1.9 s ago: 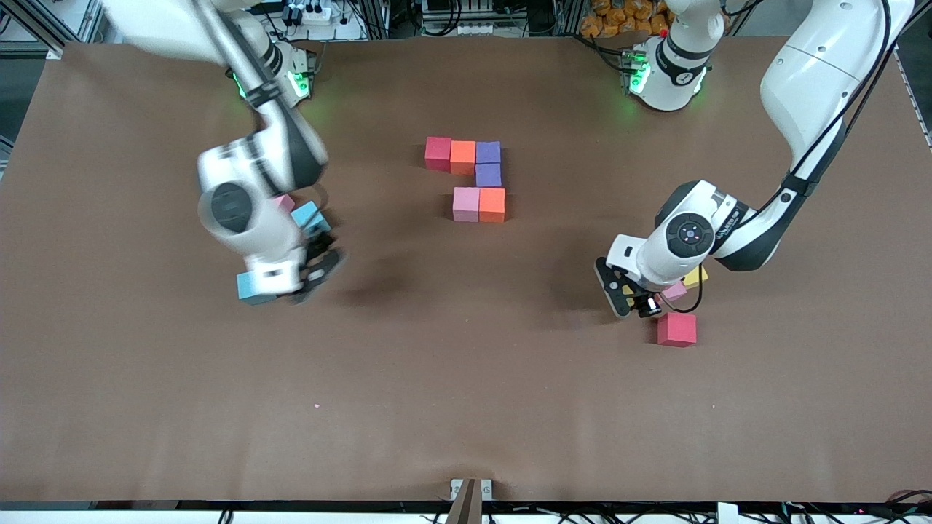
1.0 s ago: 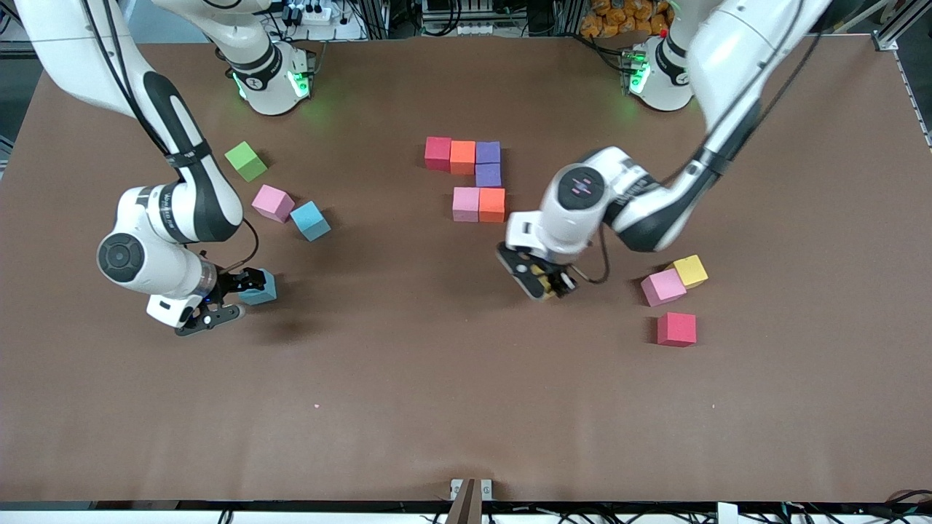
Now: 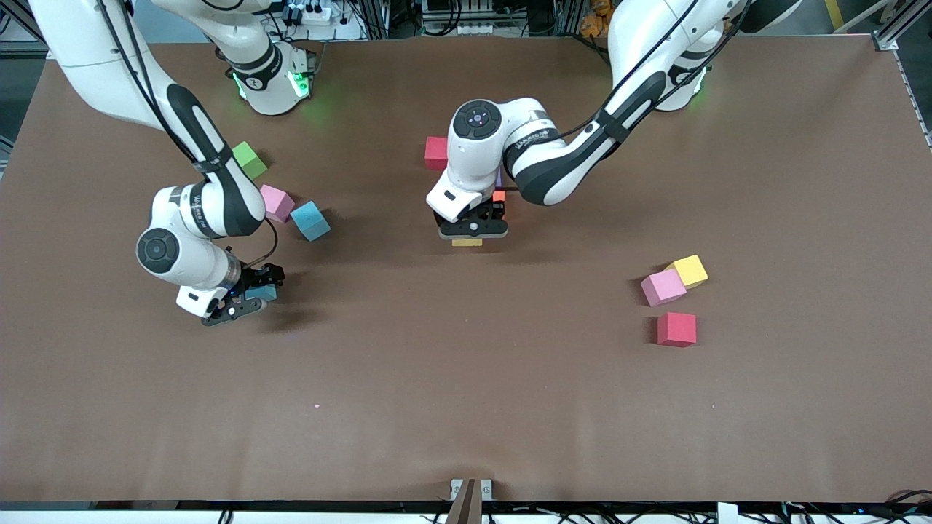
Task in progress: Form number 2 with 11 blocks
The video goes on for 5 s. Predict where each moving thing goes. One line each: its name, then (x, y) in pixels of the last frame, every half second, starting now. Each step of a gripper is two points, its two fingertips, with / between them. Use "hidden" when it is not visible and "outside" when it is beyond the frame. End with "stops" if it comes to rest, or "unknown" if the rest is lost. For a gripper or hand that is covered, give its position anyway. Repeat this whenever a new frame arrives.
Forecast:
yellow block: (467, 231) (459, 223) (449, 214) (443, 211) (436, 210) (433, 211) (430, 208) (432, 207) (431, 199) (439, 197) (440, 198)
light blue block: (259, 285) (261, 285) (271, 285) (283, 283) stops
robot's left gripper: (453, 231)/(479, 230) (444, 224)/(468, 218) (435, 213)/(460, 210) (430, 205)/(453, 213) (421, 199)/(440, 213) (427, 198)/(434, 219) (426, 196)/(426, 218) (430, 195)/(428, 217) (429, 186)/(427, 208) (435, 184)/(434, 206) (438, 186)/(437, 207)
robot's right gripper: (243, 294)/(278, 282) (250, 293)/(274, 285) (258, 293)/(281, 286) (275, 290)/(297, 285) stops

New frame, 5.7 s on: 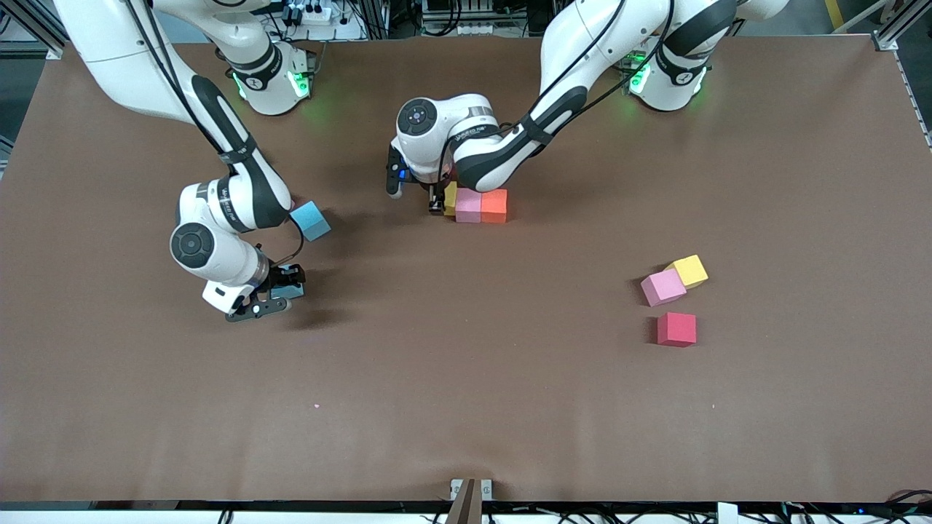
light blue block: (285, 282) (285, 282) (285, 282) (285, 282) (285, 282) (285, 282) (288, 282) (306, 281) (344, 273) (385, 257) (425, 241)
robot's left gripper: (441, 187)/(440, 209) (440, 191)/(440, 212) (437, 191)/(436, 212) (440, 195)/(440, 216) (440, 195)/(440, 216) (440, 192)/(440, 220) (433, 186)/(433, 219) (438, 167)/(446, 201) (520, 221)/(550, 255) (650, 283)/(702, 308) (695, 307)/(749, 314)
robot's right gripper: (274, 290)/(297, 284) (274, 290)/(297, 284) (274, 290)/(297, 284) (274, 290)/(297, 284) (274, 290)/(297, 284) (274, 290)/(297, 284) (275, 290)/(297, 285) (292, 288)/(315, 284) (346, 272)/(370, 269) (391, 248)/(414, 246) (423, 240)/(446, 240)

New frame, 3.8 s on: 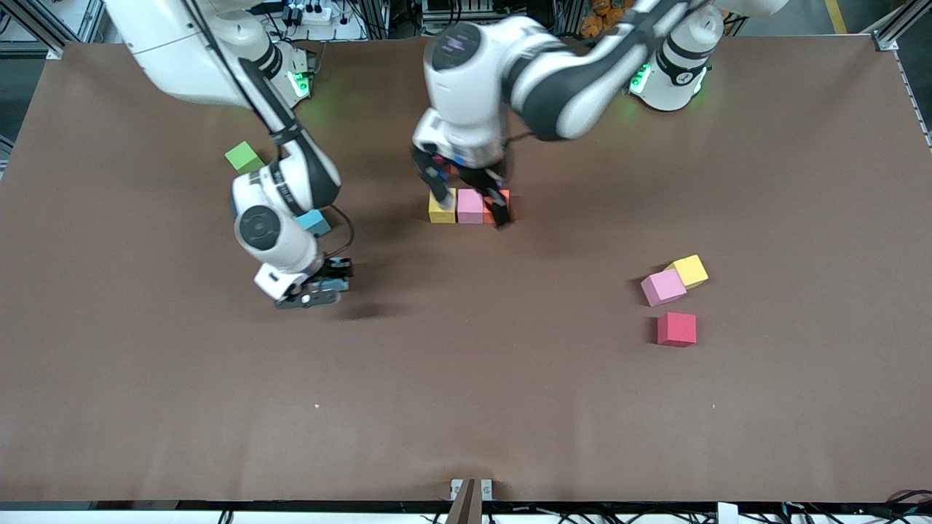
light blue block: (331, 278) (371, 262) (411, 246) (440, 235) stops
robot's left gripper: (480, 193)/(501, 227) (609, 267)/(656, 297) (699, 300)/(754, 314) (672, 323)/(720, 324) (672, 333)/(718, 332) (673, 344)/(715, 341) (666, 346)/(708, 344) (663, 347)/(704, 345) (662, 342)/(702, 341) (659, 334)/(698, 332) (659, 334)/(683, 334)
robot's right gripper: (321, 281)/(344, 278) (382, 254)/(405, 252) (414, 239)/(437, 239) (429, 242)/(452, 242) (428, 234)/(451, 235) (429, 233)/(452, 234) (431, 234)/(453, 235) (431, 233)/(453, 234) (426, 231)/(462, 232) (399, 240)/(438, 242) (333, 233)/(372, 226)

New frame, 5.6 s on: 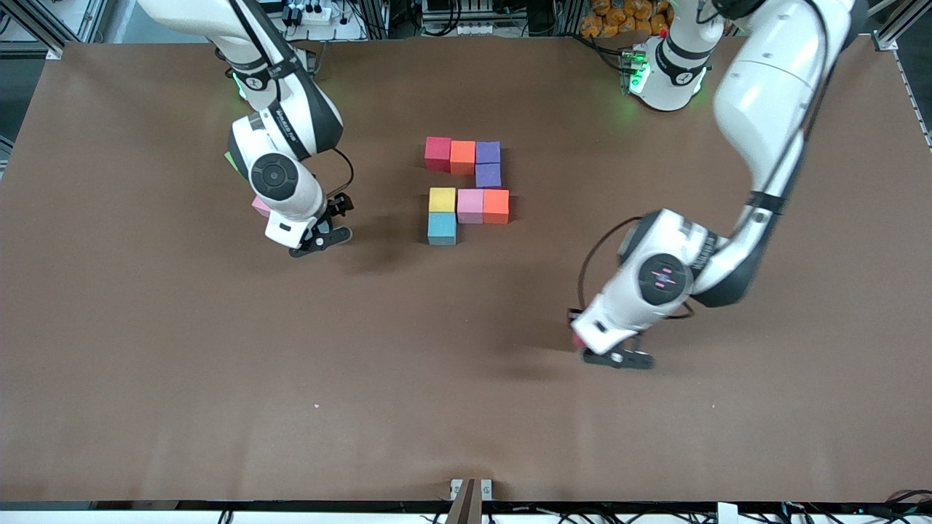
red block: (590, 333) (494, 294) (476, 283) (449, 267) (443, 262) (443, 261) stops
robot's left gripper: (579, 329)/(603, 332) (504, 296)/(528, 299) (454, 289)/(477, 289) (434, 272)/(457, 272) (430, 267)/(453, 267) (430, 264)/(452, 264) (429, 259)/(451, 259) (427, 257)/(449, 256) (429, 256)/(451, 255) (429, 255)/(453, 254) (414, 260)/(455, 259)
robot's right gripper: (304, 227)/(340, 213) (293, 233)/(327, 217) (296, 230)/(329, 213) (299, 233)/(331, 215) (299, 232)/(330, 214) (298, 229)/(330, 211) (299, 228)/(329, 210) (306, 227)/(325, 216) (305, 233)/(325, 221) stops

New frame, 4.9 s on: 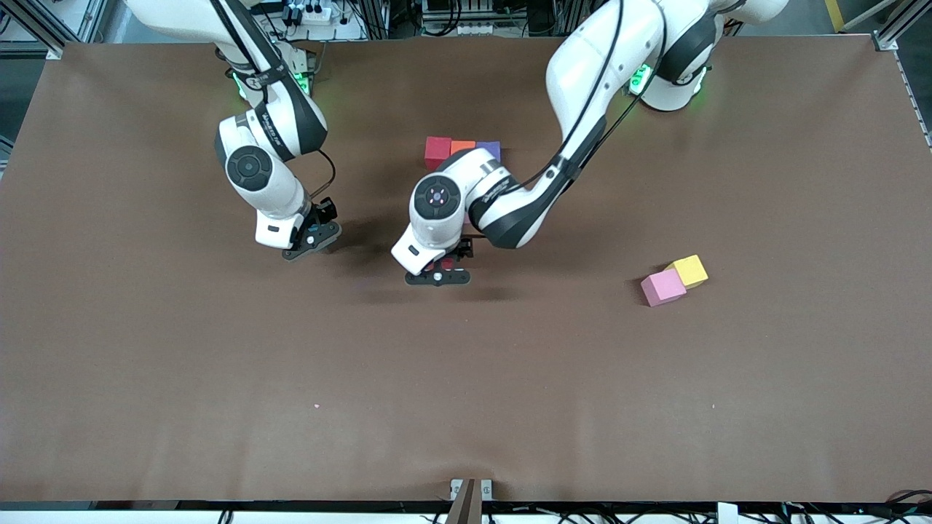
light blue block: (310, 223) (319, 224) (365, 225) (424, 235) (459, 238) (471, 247) (472, 250) (487, 251) (488, 251) (483, 251) (476, 249)
robot's left gripper: (417, 257)/(456, 257) (463, 272)/(510, 264) (613, 308)/(661, 293) (693, 321)/(742, 319) (671, 314)/(716, 318) (661, 289)/(702, 304) (655, 277)/(692, 299) (670, 274)/(697, 306) (658, 271)/(680, 306) (653, 270)/(672, 305) (651, 271)/(667, 305)
robot's right gripper: (306, 238)/(326, 226) (313, 239)/(333, 227) (357, 232)/(380, 224) (413, 241)/(437, 234) (450, 244)/(474, 238) (462, 241)/(486, 241) (460, 240)/(480, 252) (484, 236)/(497, 255) (490, 244)/(491, 267) (486, 242)/(485, 264) (475, 241)/(475, 262)

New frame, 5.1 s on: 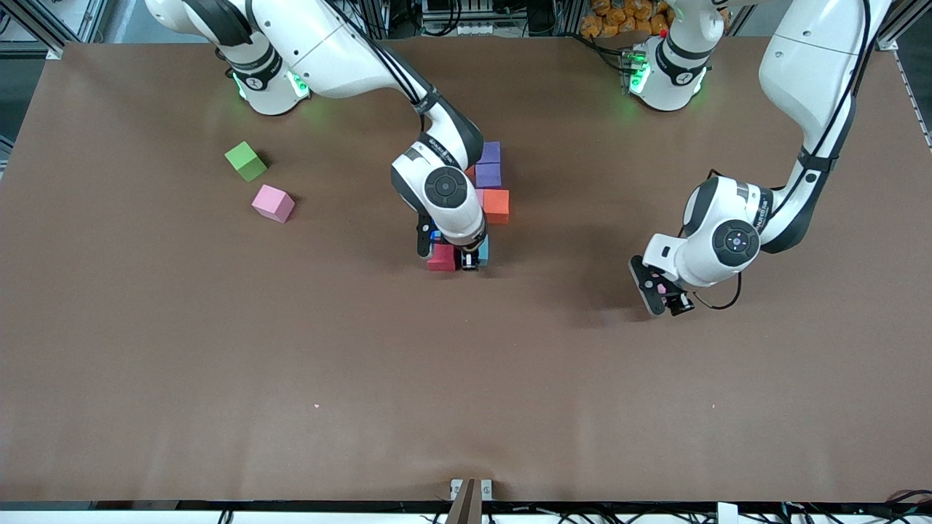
pink block: (661, 287) (647, 292) (634, 298) (620, 304) (612, 307) (601, 306) (595, 303) (586, 296) (577, 288) (564, 281) (548, 274)
robot's left gripper: (651, 273)/(666, 305) (651, 285)/(660, 306) (628, 292)/(635, 314) (608, 291)/(613, 314) (600, 294)/(605, 317) (591, 293)/(595, 315) (587, 289)/(590, 312) (580, 281)/(583, 304) (569, 275)/(571, 297) (562, 271)/(564, 294) (545, 263)/(547, 286)
robot's right gripper: (475, 241)/(475, 262) (473, 242)/(473, 264) (471, 244)/(472, 266) (470, 246)/(470, 267) (469, 246)/(470, 268) (467, 243)/(469, 269) (467, 238)/(469, 272) (467, 236)/(469, 271) (466, 234)/(468, 269) (453, 233)/(456, 270) (406, 253)/(413, 292)

